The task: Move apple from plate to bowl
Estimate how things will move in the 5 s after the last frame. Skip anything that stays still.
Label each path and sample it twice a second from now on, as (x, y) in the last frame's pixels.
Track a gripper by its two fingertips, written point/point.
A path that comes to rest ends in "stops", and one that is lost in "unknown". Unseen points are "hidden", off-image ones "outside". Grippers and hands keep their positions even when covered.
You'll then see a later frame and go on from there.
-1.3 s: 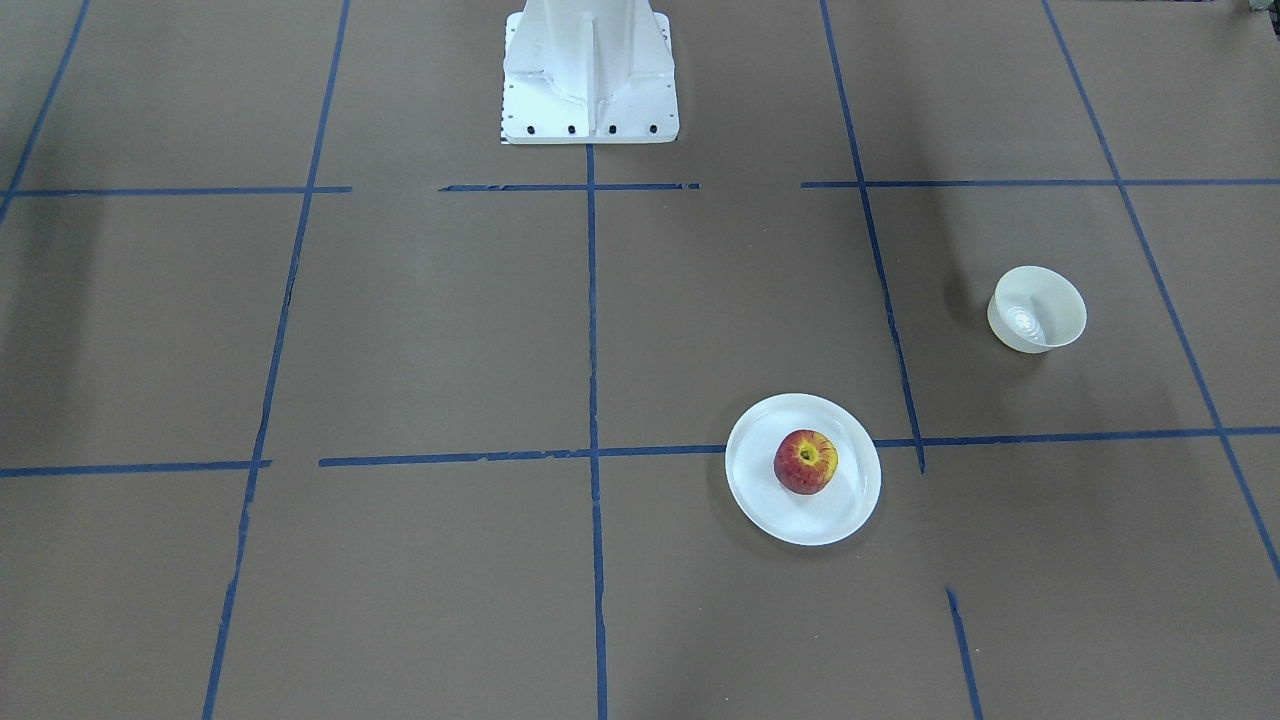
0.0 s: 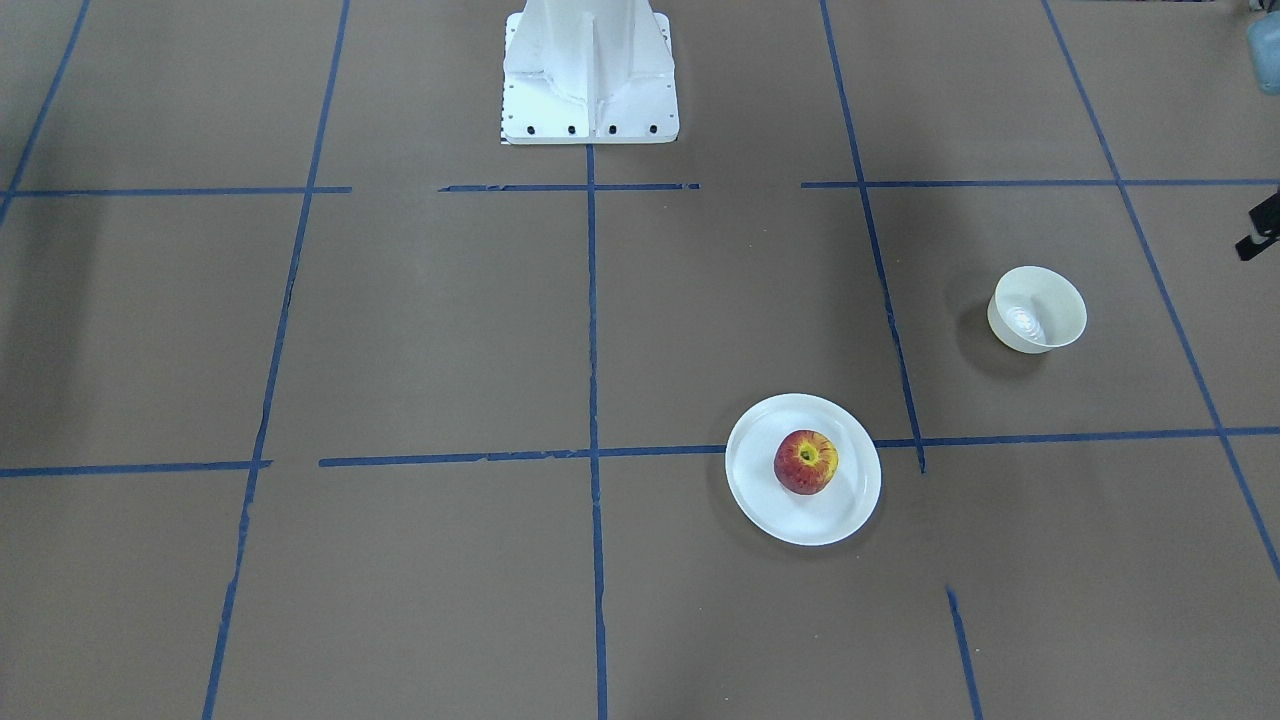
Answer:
red apple: (806, 462) (806, 462) (806, 462) (806, 462) (806, 462) (806, 462) (806, 462) (842, 437) (948, 358) (1010, 303) (1054, 269)
robot's left gripper: outside/(1243, 257) (1104, 328)/(1033, 321) (941, 399)/(868, 402) (879, 455)/(803, 459) (854, 478)/(780, 481) (837, 467)/(765, 469) (827, 464)/(765, 465) (866, 455)/(809, 455) (994, 330)/(939, 324) (1070, 270)/(1017, 262) (1070, 284)/(1017, 275)

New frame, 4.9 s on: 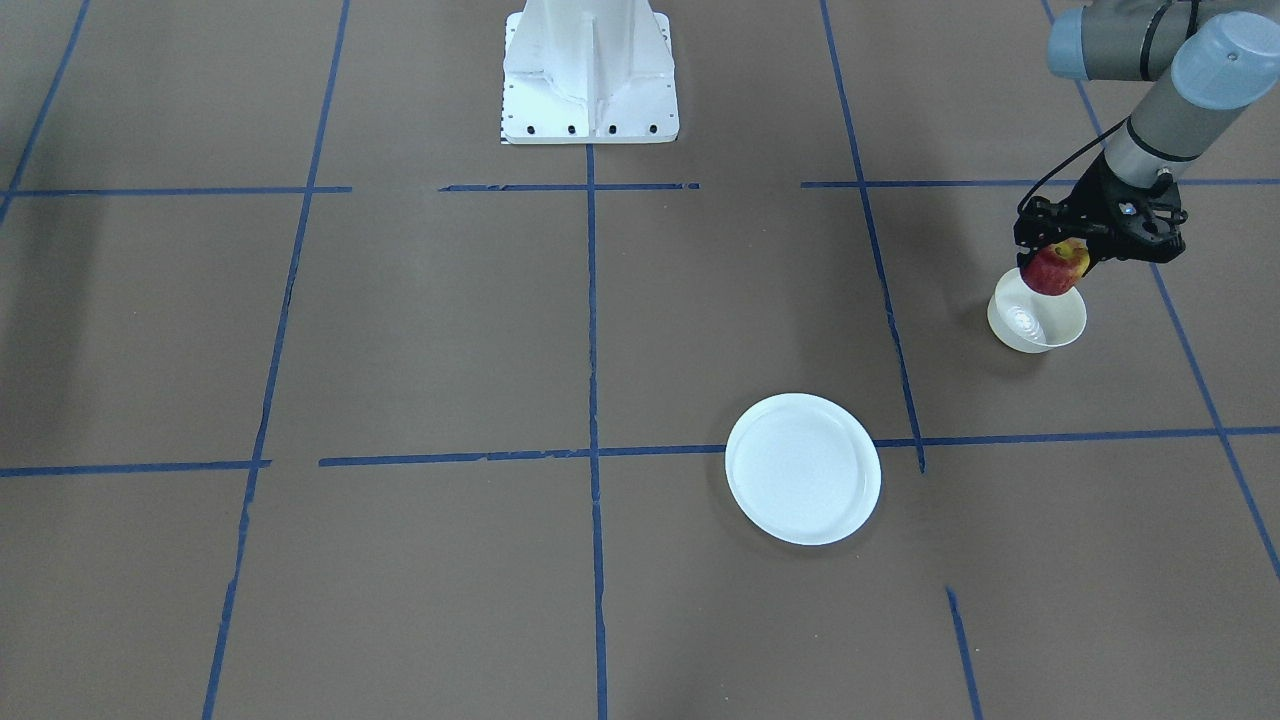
red apple: (1054, 264) (1054, 280) (1051, 293) (1045, 303) (1040, 314) stops
robot's left gripper: (1071, 279)/(1018, 270) (1073, 296)/(1019, 288) (1068, 313)/(1014, 304) (1081, 311)/(1011, 300) (1172, 309)/(1098, 299) outside outside outside outside stops

